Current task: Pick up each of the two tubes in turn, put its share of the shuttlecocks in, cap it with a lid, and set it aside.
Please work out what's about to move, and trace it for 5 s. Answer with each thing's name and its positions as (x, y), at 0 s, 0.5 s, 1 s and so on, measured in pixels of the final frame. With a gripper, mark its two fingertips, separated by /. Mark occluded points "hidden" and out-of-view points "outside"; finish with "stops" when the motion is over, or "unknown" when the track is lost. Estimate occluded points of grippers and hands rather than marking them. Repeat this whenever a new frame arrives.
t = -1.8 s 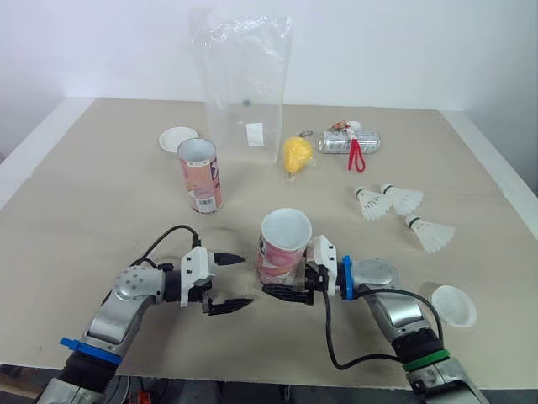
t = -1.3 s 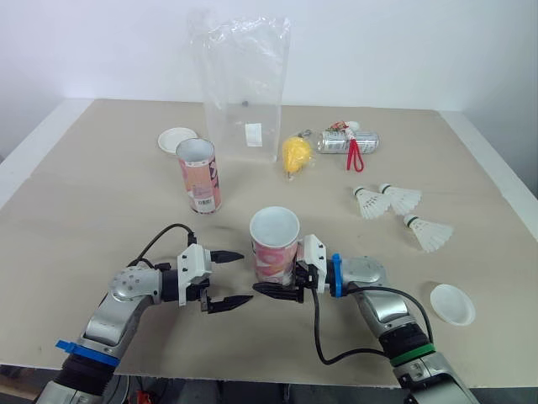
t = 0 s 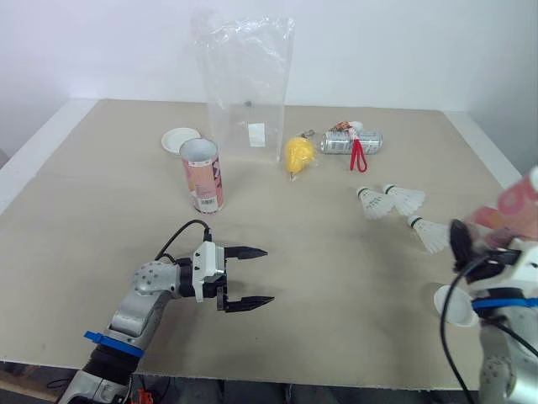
pink tube with pastel print: (509, 214) (525, 250) (524, 265) (519, 269) (517, 270) stops
left gripper: (268, 252)/(275, 298) (272, 257)/(280, 303) (275, 259)/(281, 305) (279, 255)/(286, 301) (259, 244)/(272, 282) (232, 230)/(252, 260) (205, 217)/(233, 238) (200, 202)/(230, 217) (196, 190)/(227, 199) (195, 188)/(226, 197) (194, 186)/(224, 195)
right gripper: (455, 221)/(493, 221) (482, 251)/(518, 249) (484, 266)/(520, 262) (482, 269)/(531, 272) (429, 266)/(468, 259) (363, 262)/(387, 240) (297, 258)/(305, 221) (289, 247)/(300, 212) (283, 238)/(295, 206) stops

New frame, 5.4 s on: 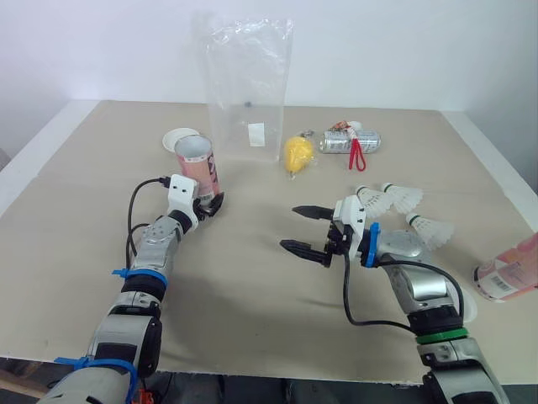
pink tube with dark lettering: (198, 172) (198, 173) (224, 192) (250, 210) (262, 219) (271, 225) (272, 222) (272, 220) (274, 220) (277, 220) (280, 220)
white shuttlecock: (373, 203) (373, 203) (376, 203) (378, 202) (378, 202) (375, 195) (351, 188) (314, 193) hidden hidden hidden
white shuttlecock: (432, 232) (432, 232) (435, 233) (437, 234) (437, 234) (437, 234) hidden (437, 234) (439, 234) (442, 235) (445, 236)
white shuttlecock: (403, 199) (403, 199) (407, 199) (409, 199) (409, 199) (409, 199) hidden hidden hidden hidden (419, 203)
translucent white round lid: (455, 306) (455, 306) hidden hidden hidden (462, 306) (462, 306) (462, 306) (464, 307) (466, 309) (468, 311)
left gripper: (193, 184)/(224, 193) (191, 186)/(221, 194) (216, 201)/(233, 220) (237, 217)/(246, 241) (244, 226)/(252, 251) (249, 231)/(257, 257) (251, 230)/(259, 256) (251, 230)/(260, 255) (253, 230)/(261, 255) (256, 230)/(264, 255) (259, 230)/(267, 255)
right gripper: (280, 242)/(292, 210) (280, 243)/(293, 210) (310, 227)/(335, 205) (335, 212)/(364, 199) (345, 205)/(368, 196) (354, 195)/(369, 190) (337, 197)/(351, 191) (302, 209)/(315, 199) (311, 214)/(327, 202) (349, 214)/(373, 202) (387, 214)/(420, 203)

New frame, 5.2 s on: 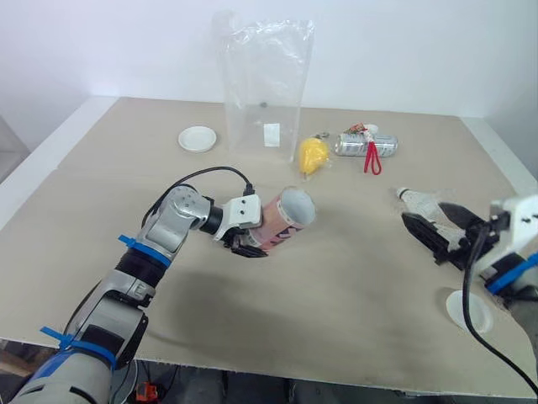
white shuttlecock: (446, 237) (445, 236) (442, 235) (438, 231) (436, 199) (383, 191) (317, 192) hidden hidden hidden hidden
right gripper: (402, 215)/(439, 203) (409, 230)/(444, 227) (410, 232)/(444, 237) (421, 228)/(438, 231) (421, 204)/(434, 204) (372, 203)/(385, 198) (313, 210)/(324, 199) (330, 186)/(352, 157) (350, 180)/(380, 148) (378, 199)/(408, 188) (389, 199)/(415, 196)

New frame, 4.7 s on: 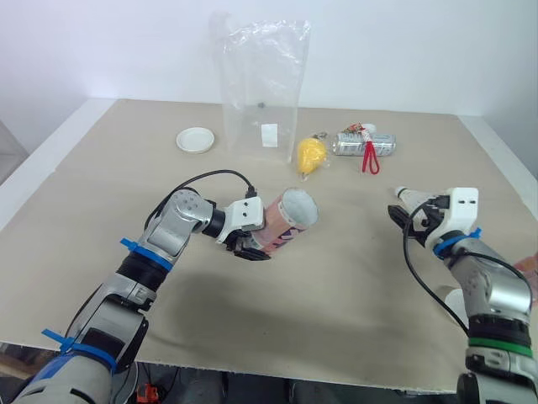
white shuttlecock: (419, 203) (416, 191) (413, 178) (389, 167) (329, 179) (306, 200) (300, 212) (303, 215) hidden hidden hidden
right gripper: (388, 206)/(419, 204) (390, 194)/(413, 192) (391, 182)/(408, 180) (372, 175)/(384, 171) (319, 196)/(332, 186) (312, 218)/(314, 184) (329, 204)/(332, 160) (317, 202)/(321, 182) (295, 216)/(295, 210) (284, 223)/(282, 218) (286, 221)/(284, 215)

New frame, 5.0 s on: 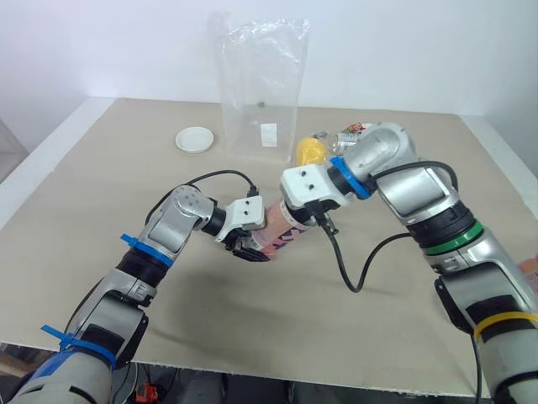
pink tube with pastel print: (522, 280) hidden (530, 295) (530, 295) hidden hidden hidden hidden (530, 295) stops
pink tube with dark lettering: (284, 224) (283, 223) (283, 225) (308, 248) (310, 250) (312, 250) (312, 250) (312, 249) (313, 249) stops
white shuttlecock: hidden (293, 211) (286, 207) (312, 237) (314, 238) (316, 238) (316, 238) (317, 237) (317, 236) (319, 232) (319, 230)
translucent white round lid: hidden (470, 311) (480, 320) (480, 320) (480, 320) (482, 322) (478, 317) (475, 312) (461, 297) (405, 236) (365, 203)
left gripper: (261, 233)/(270, 259) (262, 233)/(271, 259) (285, 235)/(294, 263) (307, 254)/(314, 285) (309, 256)/(317, 287) (311, 257)/(319, 289) (311, 256)/(319, 288) (311, 256)/(319, 288) (311, 255)/(319, 287) (313, 253)/(320, 284) (313, 252)/(321, 283)
right gripper: (286, 221)/(284, 215) (298, 197)/(298, 192) (343, 210)/(345, 205) (392, 258)/(394, 254) (432, 311)/(451, 286) (446, 321)/(471, 299) (448, 321)/(468, 304) (451, 321)/(466, 309) (444, 310)/(454, 303) (401, 257)/(405, 250) (370, 228)/(370, 221)

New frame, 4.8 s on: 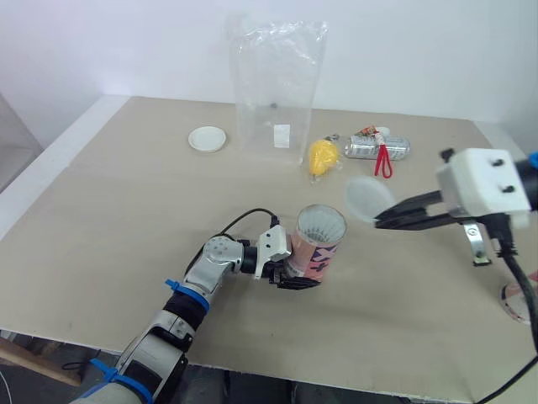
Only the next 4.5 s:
translucent white round lid: (372, 199) (355, 207) (339, 215) (326, 221) (323, 222) stops
right gripper: (375, 226)/(375, 218) (363, 232)/(362, 225) (351, 239)/(348, 232) (341, 244)/(337, 238) (337, 245)/(334, 239) (324, 229)/(321, 223) (310, 213)/(309, 207) (303, 206)/(302, 201) (306, 215)/(305, 210) (309, 224)/(309, 219)

